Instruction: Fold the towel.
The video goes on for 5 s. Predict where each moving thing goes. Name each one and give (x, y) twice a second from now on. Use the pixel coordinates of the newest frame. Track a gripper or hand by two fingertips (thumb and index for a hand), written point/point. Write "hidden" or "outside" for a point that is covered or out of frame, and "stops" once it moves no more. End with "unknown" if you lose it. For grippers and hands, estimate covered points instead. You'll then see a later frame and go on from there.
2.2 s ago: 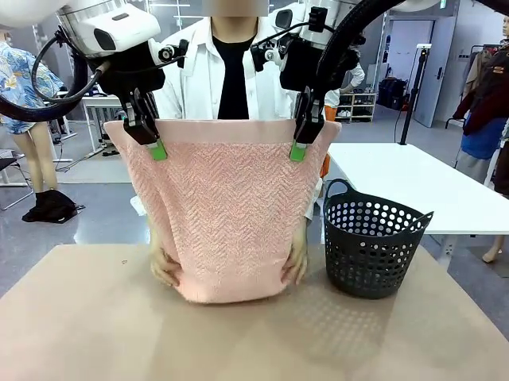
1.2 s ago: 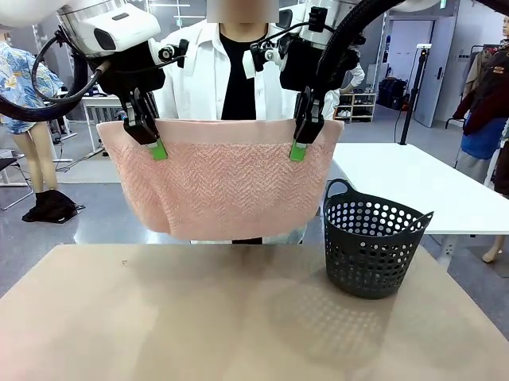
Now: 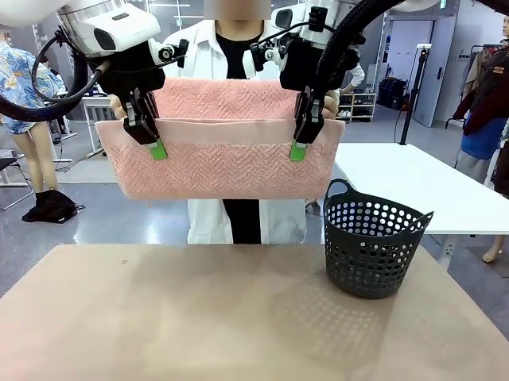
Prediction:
pink towel: (221, 144) (221, 171) (222, 174) (222, 174) (222, 174) (226, 172) (226, 163) (223, 187) (217, 235) (210, 273) (222, 277)
hand on the left: (127, 93)/(126, 104) (109, 111)/(105, 119) (104, 118)/(112, 131) (101, 122)/(119, 137) (100, 122)/(119, 136) (107, 123)/(124, 136) (113, 120)/(127, 134) (126, 155)/(130, 167) (144, 216)/(134, 224) (157, 265)/(136, 269) (216, 258)/(204, 270)
hand on the right: (323, 94)/(322, 105) (337, 120)/(340, 137) (340, 123)/(330, 138) (340, 125)/(324, 138) (340, 125)/(323, 137) (340, 124)/(322, 138) (336, 125)/(318, 134) (316, 158)/(308, 166) (286, 212)/(295, 222) (262, 257)/(283, 269) (265, 259)/(275, 272)
robot's left gripper: (163, 157)/(164, 156) (163, 157)/(164, 156) (163, 157)/(164, 156) (164, 157)/(164, 156) (163, 158)/(164, 154) (158, 162)/(164, 141) (140, 106)/(143, 86) (15, 24)/(9, 1) outside outside outside
robot's right gripper: (295, 159)/(295, 160) (295, 159)/(295, 160) (295, 159)/(295, 160) (295, 159)/(295, 160) (295, 158)/(295, 161) (295, 145)/(297, 162) (311, 98)/(310, 116) (413, 42)/(409, 51) outside outside outside

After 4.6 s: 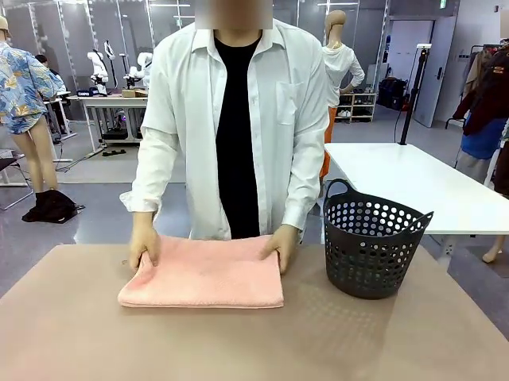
pink towel: (207, 273) (226, 278) (237, 278) (231, 291) (230, 308) stops
black perforated basket: (371, 242) (371, 242) (371, 242) (371, 242) (371, 242) (371, 242) (369, 239) (366, 212) (390, 147) (394, 151) (399, 153)
hand on the left: (155, 264)/(135, 268) (231, 257)/(222, 271) (238, 244)/(231, 260) (221, 271)/(204, 274) (216, 249)/(208, 267) (235, 226)/(233, 241) (260, 207)/(262, 215) (287, 206)/(285, 214) (321, 207)/(317, 217) (339, 211)/(333, 224) (338, 207)/(332, 219)
hand on the right: (261, 258)/(281, 271) (267, 260)/(273, 272) (254, 249)/(272, 266) (253, 264)/(270, 275) (279, 246)/(284, 251) (307, 217)/(310, 223) (331, 190)/(336, 198) (339, 172)/(350, 179) (361, 131)/(371, 128) (366, 136)/(373, 134) (367, 141)/(374, 138)
robot's left gripper: outside outside outside outside outside outside outside outside (64, 167)/(39, 163) (121, 234)/(93, 236) (178, 274)/(150, 285)

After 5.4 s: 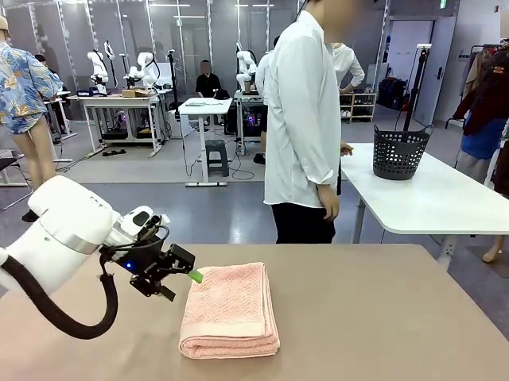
pink towel: (230, 311) (230, 311) (231, 311) (233, 311) (232, 307) (211, 300) (143, 301) (84, 305) (67, 306) stops
hand on the left: (337, 207)/(332, 220) (345, 207)/(338, 219) (328, 215)/(321, 226) (312, 222)/(305, 233) (309, 213)/(302, 224) (309, 200)/(302, 211) (302, 197)/(295, 207) (308, 194)/(302, 204) (309, 199)/(302, 209) (314, 197)/(308, 207) (311, 201)/(303, 212)
robot's left gripper: (202, 282)/(176, 297) (203, 294)/(179, 309) (210, 302)/(196, 313) (212, 303)/(204, 310) (212, 304)/(209, 306) (197, 284)/(195, 286) (119, 290)/(117, 292) (53, 291)/(51, 293) (51, 281)/(33, 296) (50, 278)/(35, 289) (49, 269)/(29, 280)

